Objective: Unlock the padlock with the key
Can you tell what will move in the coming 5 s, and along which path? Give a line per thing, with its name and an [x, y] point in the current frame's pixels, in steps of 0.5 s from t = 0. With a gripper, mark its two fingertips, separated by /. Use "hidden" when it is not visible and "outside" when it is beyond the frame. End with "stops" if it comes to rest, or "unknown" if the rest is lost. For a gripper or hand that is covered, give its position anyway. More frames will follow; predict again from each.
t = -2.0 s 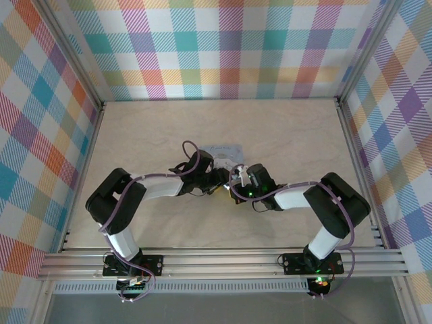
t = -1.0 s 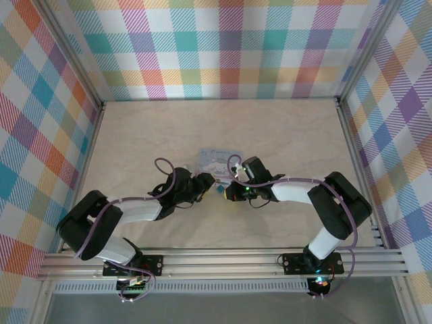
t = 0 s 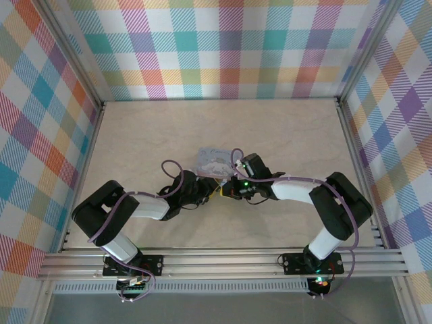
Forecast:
robot's right gripper: [221, 194]/[221, 194] [218, 192]/[220, 193] [226, 184]/[233, 187] [235, 170]/[252, 166] [249, 167]/[269, 160] [244, 176]/[262, 160] [232, 201]/[242, 177] [222, 212]/[228, 189] [220, 204]/[224, 188] [220, 196]/[223, 188] [221, 193]/[222, 189]

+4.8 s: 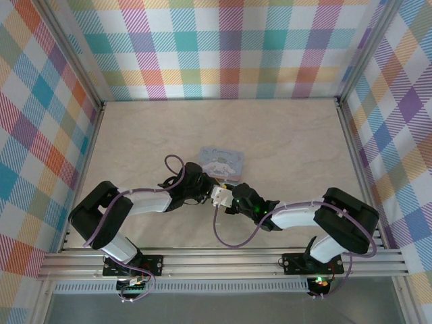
robot's left gripper: [218, 187]/[219, 186] [218, 187]/[219, 186] [218, 186]/[219, 185] [218, 185]/[219, 184] [218, 185]/[219, 184] [217, 188]/[220, 183] [206, 185]/[215, 175] [187, 168]/[201, 155] [193, 163]/[209, 153] [196, 167]/[208, 159] [197, 177]/[206, 166]
robot's right gripper: [220, 194]/[222, 188] [221, 192]/[222, 190] [221, 189]/[222, 189] [222, 189]/[222, 188] [222, 189]/[222, 189] [222, 189]/[222, 188] [222, 188]/[223, 188] [223, 189]/[224, 188] [224, 190]/[224, 190] [225, 189]/[225, 189] [229, 186]/[230, 186]

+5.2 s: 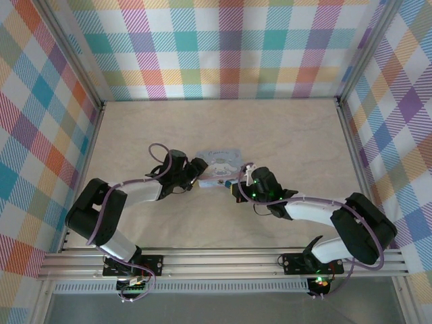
small silver key: hidden [236, 192] [231, 197] [228, 196] [227, 194] stops
robot's left gripper: [198, 179]/[206, 168] [199, 180]/[207, 168] [199, 180]/[207, 168] [200, 185]/[208, 173] [200, 188]/[209, 176] stops
robot's right gripper: [232, 187]/[233, 187] [236, 189]/[237, 189] [232, 186]/[242, 187] [226, 175]/[236, 175] [226, 170]/[235, 169] [228, 179]/[236, 178] [225, 179]/[230, 179] [224, 180]/[228, 180] [226, 182]/[228, 182] [228, 184]/[229, 184] [230, 182]/[230, 182]

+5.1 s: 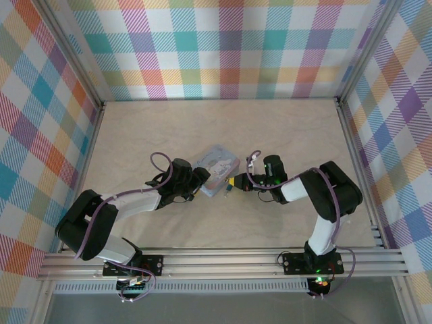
light blue cartoon tin box: [216, 170] [215, 170] [212, 165] [213, 157] [216, 151] stops
small blue padlock: [229, 186] [231, 182] [237, 181] [246, 188] [250, 195] [251, 199] [248, 209] stops
small silver key: [225, 194] [228, 188] [234, 187] [244, 195] [248, 202] [250, 206] [247, 216] stops
robot's left gripper: [199, 189]/[208, 177] [198, 189]/[208, 177] [193, 183]/[201, 172] [193, 167]/[202, 159] [195, 157]/[205, 150] [186, 153]/[200, 143] [172, 161]/[186, 149] [163, 163]/[177, 151] [157, 166]/[173, 153] [126, 158]/[149, 146] [122, 166]/[147, 158]
robot's right gripper: [230, 181]/[231, 181] [233, 176]/[233, 176] [238, 172]/[238, 172] [248, 183]/[249, 183] [252, 190]/[253, 190] [252, 194]/[253, 194] [248, 203]/[249, 203] [243, 203]/[244, 202] [242, 194]/[249, 193] [257, 163]/[280, 159] [285, 160]/[308, 160]

